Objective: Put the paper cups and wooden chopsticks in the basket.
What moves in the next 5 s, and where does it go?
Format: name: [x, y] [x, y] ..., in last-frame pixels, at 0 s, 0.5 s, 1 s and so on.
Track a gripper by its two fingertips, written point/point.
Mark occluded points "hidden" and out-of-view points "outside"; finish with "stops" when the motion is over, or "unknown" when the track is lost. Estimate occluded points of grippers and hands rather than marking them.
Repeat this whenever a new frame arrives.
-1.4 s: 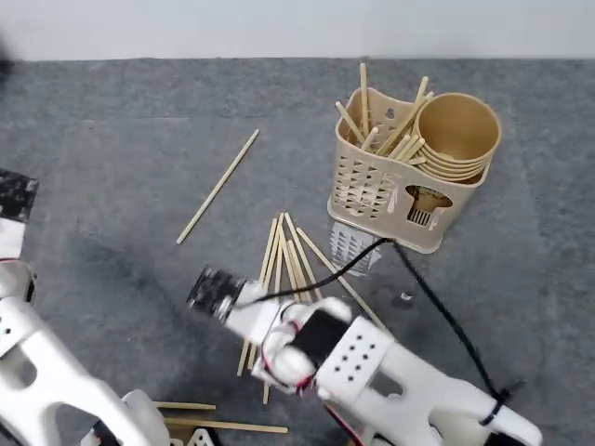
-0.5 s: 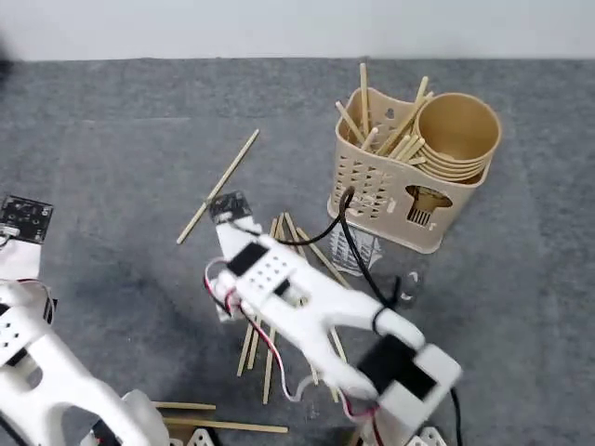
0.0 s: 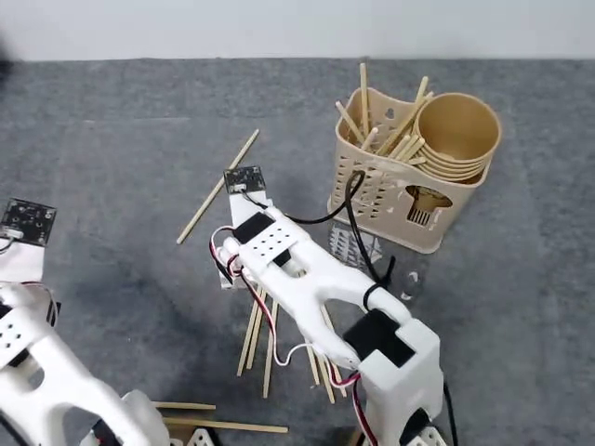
wooden chopstick: [258, 297] [259, 290] [260, 282] [261, 275] [292, 199] [351, 107] [386, 71] [385, 85] [375, 106] [364, 127] [360, 136]
wooden chopstick: [266, 292] [266, 291] [265, 291] [265, 290] [294, 208] [353, 110] [388, 72] [392, 84] [393, 105] [394, 125] [394, 133]
right gripper: [247, 288]/[273, 281] [248, 280]/[269, 274] [249, 273]/[264, 268] [249, 265]/[259, 261] [286, 198]/[297, 195] [349, 71]/[362, 69] [384, 25]/[399, 24] [377, 77]/[394, 75] [353, 155]/[371, 149] [329, 233]/[348, 223] [298, 283]/[319, 272]

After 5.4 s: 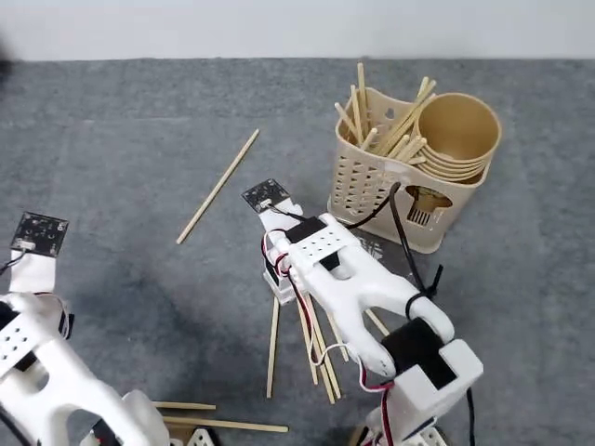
wooden chopstick: [275, 316] [273, 316] [265, 316] [254, 318] stops
wooden chopstick: [298, 305] [299, 301] [275, 309] [224, 351] [198, 342] [205, 346] stops
wooden chopstick: [311, 321] [311, 320] [279, 313] [231, 321] [221, 324] stops
wooden chopstick: [316, 318] [313, 314] [298, 275] [278, 232] [287, 232] [303, 260] [308, 264] [314, 271] [337, 276] [341, 278] [326, 287]
wooden chopstick: [318, 287] [318, 287] [318, 287] [318, 287] [318, 287] [318, 287] [323, 287] [325, 287] [299, 291] [293, 292] [293, 292]
wooden chopstick: [351, 291] [351, 291] [351, 291] [351, 291] [351, 291] [351, 291] [351, 291] [351, 291] [354, 293] [354, 294] [336, 295]
right gripper: [292, 292]/[314, 282] [295, 288]/[308, 282] [284, 257]/[295, 251] [270, 225]/[279, 220] [280, 229]/[289, 224] [297, 264]/[309, 257] [301, 266]/[313, 259] [302, 264]/[324, 255] [313, 259]/[339, 251] [320, 259]/[342, 252] [306, 267]/[322, 260]

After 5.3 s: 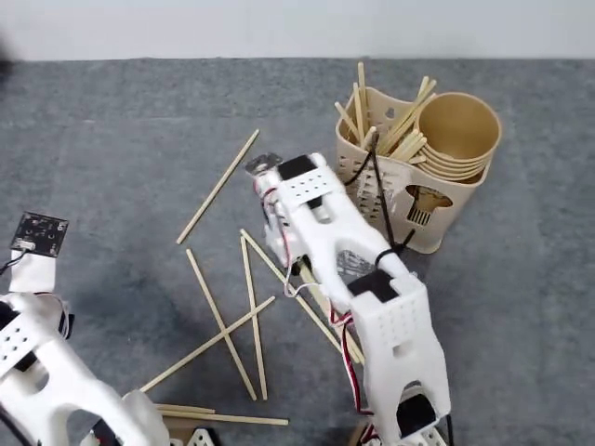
wooden chopstick: [205, 346] [205, 346] [205, 346] [205, 346] [205, 346] [205, 346] [205, 346] [205, 346] [200, 344] [213, 342] [235, 350]
wooden chopstick: [221, 324] [221, 324] [221, 324] [221, 324] [221, 324] [221, 324] [221, 324] [221, 324] [214, 321] [203, 280] [213, 232]
wooden chopstick: [316, 293] [301, 236] [335, 134] [394, 71] [390, 98] [363, 132] stops
wooden chopstick: [323, 295] [315, 255] [343, 145] [397, 75] [399, 93] hidden [397, 139] stops
left gripper: [61, 317]/[70, 319] [61, 317]/[70, 319] [61, 317]/[70, 319] [61, 317]/[70, 319] [63, 314]/[73, 316] [87, 291]/[106, 293] [159, 251]/[194, 255] [180, 263]/[216, 270] [198, 269]/[223, 277] [210, 235]/[219, 237] [218, 198]/[228, 202]
right gripper: [295, 273]/[308, 266] [293, 229]/[305, 223] [333, 118]/[349, 113] [387, 25]/[411, 23] [381, 85]/[412, 84] [348, 182]/[373, 178] [354, 265]/[369, 260] [351, 277]/[365, 271] stops

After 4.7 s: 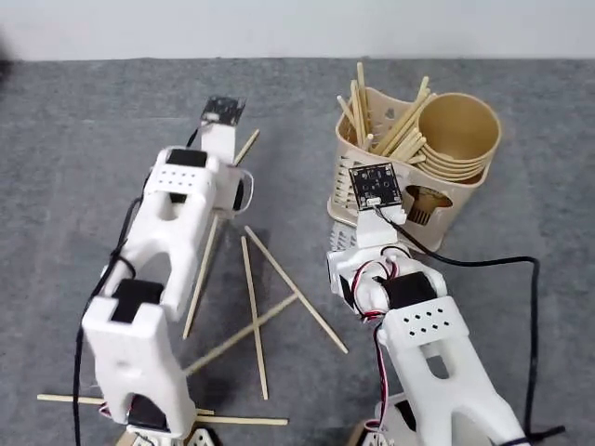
wooden chopstick: [228, 344] [240, 355] stops
wooden chopstick: [206, 257] [218, 215] [219, 211] [215, 209] [212, 211] [209, 221] [207, 235] [208, 240] stops
wooden chopstick: [218, 187] [218, 187] [218, 187] [220, 188] [217, 198] [208, 216] [205, 231] [205, 236] [191, 226] [196, 182] [262, 96]
left gripper: [213, 213]/[221, 216] [221, 189]/[232, 192] [210, 180]/[237, 189] [211, 187]/[230, 196] [210, 201]/[220, 208] [202, 217]/[211, 224] [198, 230]/[213, 249] [197, 235]/[213, 253] [193, 215]/[205, 226] [201, 166]/[211, 173] [273, 57]/[285, 60]

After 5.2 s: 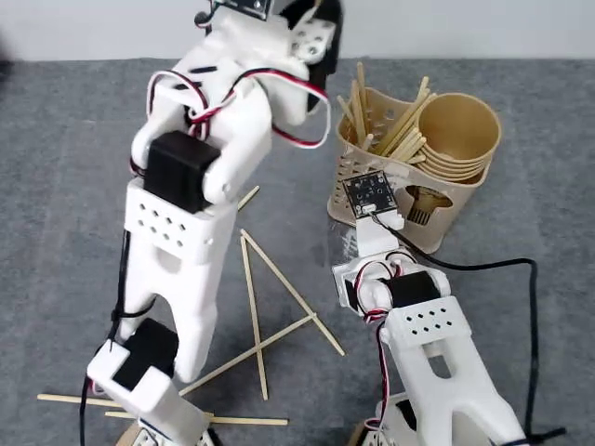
wooden chopstick: [205, 241] hidden hidden hidden [209, 226] [218, 191] [226, 155] [270, 113] [337, 65] [374, 71] [363, 132]
wooden chopstick: [293, 60] [374, 67] [370, 92] [367, 116] [364, 131] stops
left gripper: [312, 2]/[327, 4] [374, 7]/[389, 8] [301, 87]/[319, 96] [229, 168]/[249, 183] [191, 205]/[211, 223] [205, 177]/[219, 191] [218, 150]/[228, 159] [270, 87]/[281, 91] [349, 0]/[363, 0] [375, 15]/[390, 18] [311, 58]/[342, 67]

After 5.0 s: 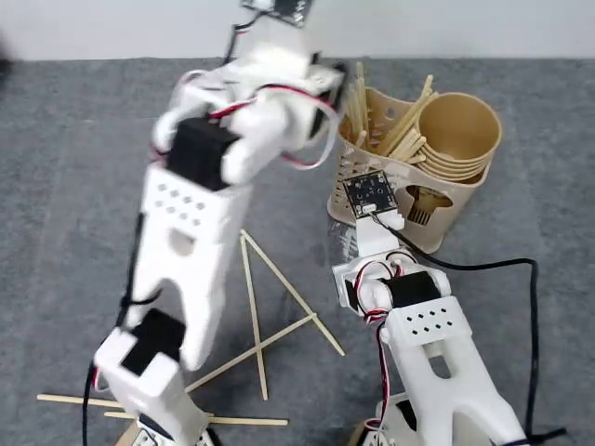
wooden chopstick: [254, 318] [254, 318] [254, 318] [254, 318] [254, 318] [265, 308] [277, 302] [280, 301] [290, 255] [338, 173] [386, 91]
wooden chopstick: [293, 292] [293, 292] [293, 292] [293, 292] [293, 292] [291, 293] [280, 298] [282, 296] [358, 276] [363, 282] [367, 289]
left gripper: [311, 58]/[342, 67] [149, 113]/[175, 123] [86, 204]/[100, 204] [99, 257]/[112, 257] [99, 260]/[112, 261] [99, 260]/[112, 261] [99, 262]/[113, 263] stops
right gripper: [356, 287]/[370, 282] [339, 306]/[352, 297] [297, 318]/[311, 307] [256, 308]/[278, 294] [247, 308]/[281, 286] [259, 297]/[283, 282] [266, 291]/[278, 284] [267, 287]/[278, 281] [284, 254]/[294, 248] [333, 146]/[345, 143] [382, 38]/[397, 37]

